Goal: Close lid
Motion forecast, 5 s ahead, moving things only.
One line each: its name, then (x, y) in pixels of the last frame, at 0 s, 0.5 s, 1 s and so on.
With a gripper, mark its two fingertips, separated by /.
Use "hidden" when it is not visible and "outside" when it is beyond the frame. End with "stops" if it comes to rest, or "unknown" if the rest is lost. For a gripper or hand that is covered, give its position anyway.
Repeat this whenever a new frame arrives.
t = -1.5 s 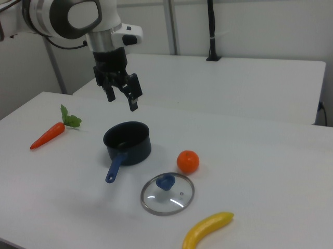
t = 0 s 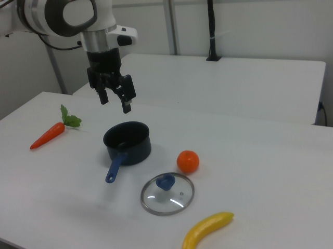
glass lid with blue knob: (168, 193) (168, 193) (168, 193) (168, 193) (168, 193) (168, 193) (168, 194) (168, 194) (168, 195) (167, 179) (164, 158)
gripper: (128, 111)/(107, 104) (129, 112)/(109, 104) (137, 116)/(118, 106) (175, 141)/(158, 128) (179, 173)/(163, 159) (179, 187)/(164, 173) (180, 188)/(165, 174) (177, 190)/(163, 176) (175, 192)/(163, 180) (173, 190)/(164, 180) (172, 159)/(162, 150)

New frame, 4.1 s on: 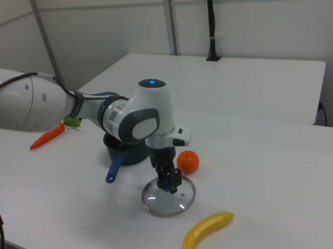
glass lid with blue knob: (169, 195) (166, 174) (164, 154) (149, 141) (131, 132) (122, 128) (123, 130) (125, 132) (126, 134) stops
gripper: (175, 192)/(163, 181) (172, 186)/(163, 177) (171, 153)/(162, 144) (145, 125)/(137, 117) (124, 124)/(117, 116) (125, 126)/(119, 118) (126, 129)/(120, 121) (127, 130)/(121, 122) (129, 131)/(123, 124) (132, 130)/(123, 120) (127, 111)/(113, 103)

